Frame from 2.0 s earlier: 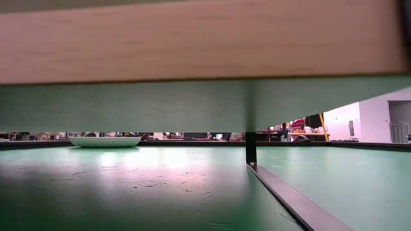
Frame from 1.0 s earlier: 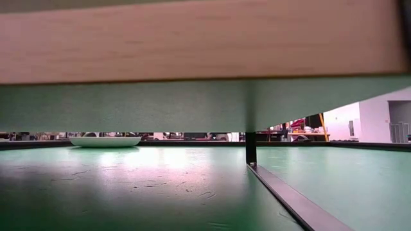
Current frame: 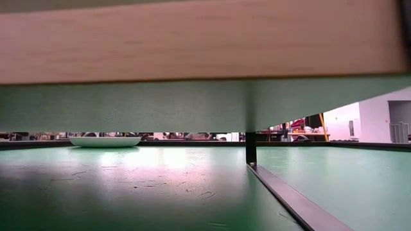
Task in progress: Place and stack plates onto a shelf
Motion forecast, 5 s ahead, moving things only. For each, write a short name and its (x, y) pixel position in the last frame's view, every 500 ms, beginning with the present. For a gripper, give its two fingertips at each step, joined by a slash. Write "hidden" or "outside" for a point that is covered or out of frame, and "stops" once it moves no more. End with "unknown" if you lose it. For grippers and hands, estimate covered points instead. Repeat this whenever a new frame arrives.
black robot gripper: outside outside outside outside outside (98, 135)/(107, 139) (99, 147)/(104, 142) outside outside outside outside

